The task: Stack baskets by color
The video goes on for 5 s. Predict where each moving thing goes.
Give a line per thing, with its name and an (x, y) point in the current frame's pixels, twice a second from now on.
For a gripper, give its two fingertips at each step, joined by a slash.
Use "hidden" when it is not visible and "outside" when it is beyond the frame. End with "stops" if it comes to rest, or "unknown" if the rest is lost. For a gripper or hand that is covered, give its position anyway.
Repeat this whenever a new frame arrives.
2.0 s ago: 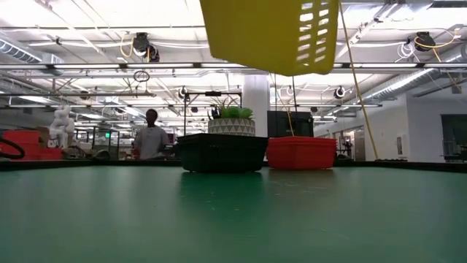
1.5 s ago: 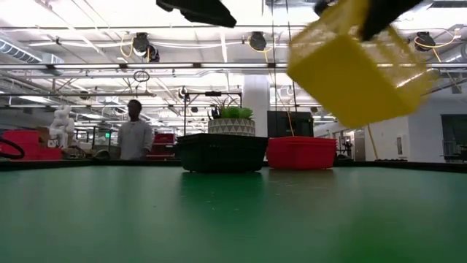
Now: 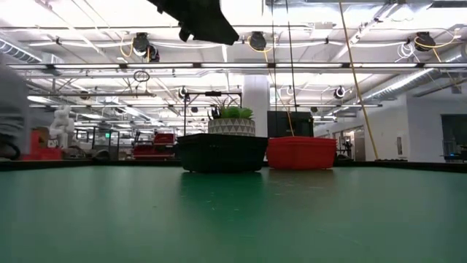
yellow plastic basket: hidden hidden hidden hidden hidden hidden (451, 141) (399, 147) (392, 149) (406, 150) (406, 150)
stack of yellow plastic baskets: hidden hidden hidden hidden hidden hidden (451, 148) (399, 153) (392, 153) (406, 153) (406, 153)
robot's right gripper: outside outside outside outside outside outside outside (393, 173)/(393, 173) (400, 167)/(400, 167) (408, 165)/(408, 165) (396, 159)/(396, 159)

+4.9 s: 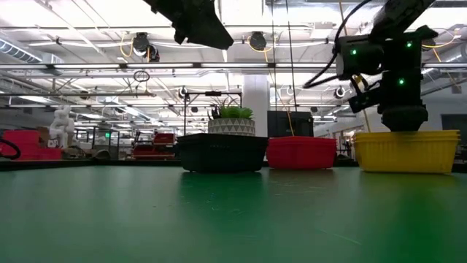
robot's left gripper: (229, 47)/(233, 43) (226, 48)/(229, 45) (184, 48)/(184, 41) (144, 62)/(141, 54) (131, 62)/(126, 54) (126, 85)/(121, 78) (125, 93)/(120, 87) stops
robot's right gripper: (398, 162)/(398, 162) (362, 126)/(362, 126) (365, 77)/(365, 77) (372, 82)/(372, 82) (388, 81)/(388, 81) (379, 59)/(379, 59) (375, 49)/(375, 49) (374, 62)/(374, 62) stops

